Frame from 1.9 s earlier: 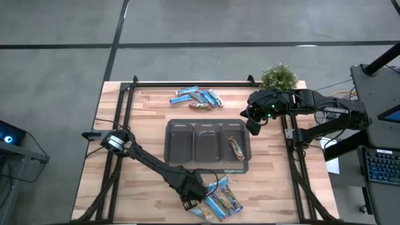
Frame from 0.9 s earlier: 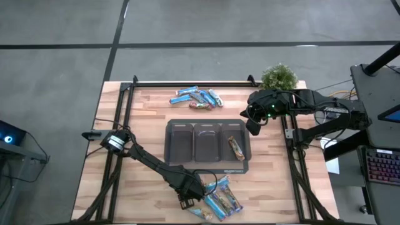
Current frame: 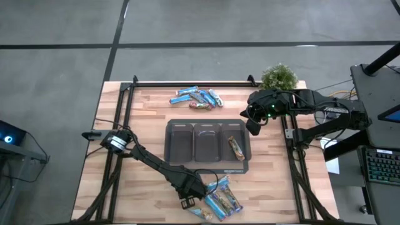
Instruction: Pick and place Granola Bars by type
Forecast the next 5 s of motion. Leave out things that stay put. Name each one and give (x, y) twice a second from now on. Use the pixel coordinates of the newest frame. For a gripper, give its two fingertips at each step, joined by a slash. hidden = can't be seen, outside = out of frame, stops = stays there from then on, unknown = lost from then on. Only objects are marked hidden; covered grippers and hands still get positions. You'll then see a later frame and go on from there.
robot's left gripper: (183, 192)/(184, 195) (183, 193)/(183, 196) (179, 189)/(179, 192) (179, 183)/(180, 186) (188, 164)/(190, 167) (177, 149)/(179, 151) (178, 145)/(180, 146) (180, 148)/(182, 149) (180, 148)/(182, 148) (180, 146)/(183, 146) (180, 147)/(186, 148)

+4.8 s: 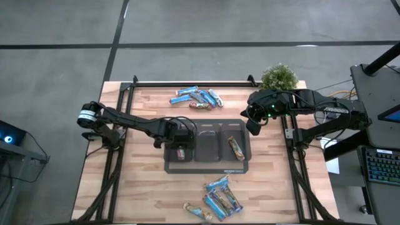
robot's left gripper: (179, 146)/(185, 146) (182, 147)/(187, 148) (192, 142)/(192, 142) (203, 128)/(203, 128) (187, 121)/(187, 121) (173, 116)/(173, 116) (172, 117)/(172, 117) (172, 114)/(172, 114) stops
robot's right gripper: (241, 114)/(241, 114) (241, 114)/(241, 114) (241, 114)/(241, 114) (241, 114)/(241, 114) (240, 114)/(240, 114) (237, 108)/(237, 107) (228, 97)/(228, 97) (222, 89)/(222, 89) (217, 83)/(217, 83) (216, 89)/(217, 88) (214, 94)/(219, 90)

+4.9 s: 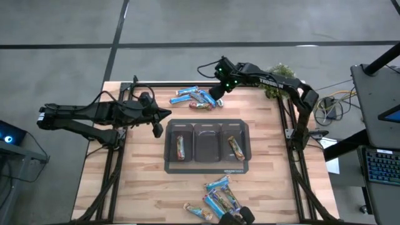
blue and white granola bar: (216, 97) (216, 97) (216, 97) (216, 97) (216, 97) (216, 97) (217, 95) (221, 87) (227, 90) (230, 111) (233, 129)
robot's right gripper: (215, 94)/(220, 90) (213, 99)/(219, 95) (214, 101)/(220, 97) (215, 102)/(220, 98) (215, 103)/(220, 99) (216, 102)/(219, 100) (218, 100)/(218, 99) (224, 91)/(225, 91) (230, 96)/(231, 96) (236, 118)/(236, 118) (238, 136)/(238, 135)

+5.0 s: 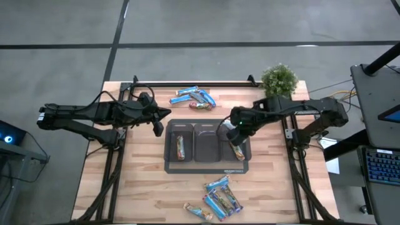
blue and white granola bar: (233, 129) (234, 141) (232, 147) (231, 152) stops
robot's left gripper: (171, 110)/(171, 110) (171, 110)/(171, 110) (171, 110)/(171, 110) (171, 110)/(171, 110) (170, 110)/(172, 112) (170, 109)/(172, 113) (170, 109)/(172, 113) (169, 106)/(172, 110) (172, 112)/(173, 117) (176, 123)/(177, 128) (183, 136)/(182, 142)
robot's right gripper: (238, 136)/(238, 135) (238, 146)/(239, 146) (240, 149)/(241, 149) (234, 151)/(239, 149) (230, 151)/(235, 148) (227, 149)/(229, 146) (222, 144)/(222, 144) (225, 133)/(225, 133) (227, 131)/(227, 131) (227, 132)/(227, 132) (232, 129)/(232, 129)

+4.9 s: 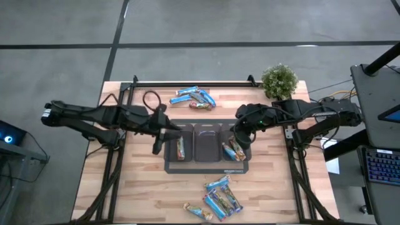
robot's left gripper: (182, 130)/(181, 136) (185, 153)/(183, 160) (187, 169)/(185, 175) (185, 178)/(180, 184) (188, 185)/(180, 196) (191, 202)/(183, 213) (196, 209)/(189, 220) (197, 206)/(190, 216) (194, 202)/(188, 212) (196, 205)/(191, 215) (195, 206)/(190, 214)

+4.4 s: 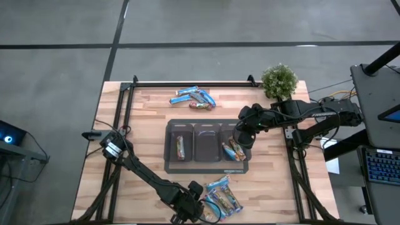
blue and orange granola bar: (198, 212) (197, 212) (196, 211) (196, 211) hidden (211, 187) (220, 169) (232, 145) (237, 135) (242, 132) (243, 132)
robot's left gripper: (197, 205)/(191, 215) (195, 205)/(190, 215) (193, 208)/(191, 212) (193, 210)/(192, 212) (192, 205)/(191, 208) (196, 188)/(195, 191) (210, 164)/(209, 167) (222, 139)/(221, 141) (227, 135)/(228, 137) (234, 136)/(235, 138) (239, 136)/(241, 137)
robot's right gripper: (237, 129)/(237, 129) (237, 129)/(237, 129) (237, 128)/(237, 128) (237, 128)/(237, 128) (237, 128)/(237, 128) (237, 128)/(237, 128) (246, 125)/(246, 125) (252, 120)/(252, 120) (252, 120)/(252, 120) (259, 122)/(259, 122) (271, 124)/(271, 124)

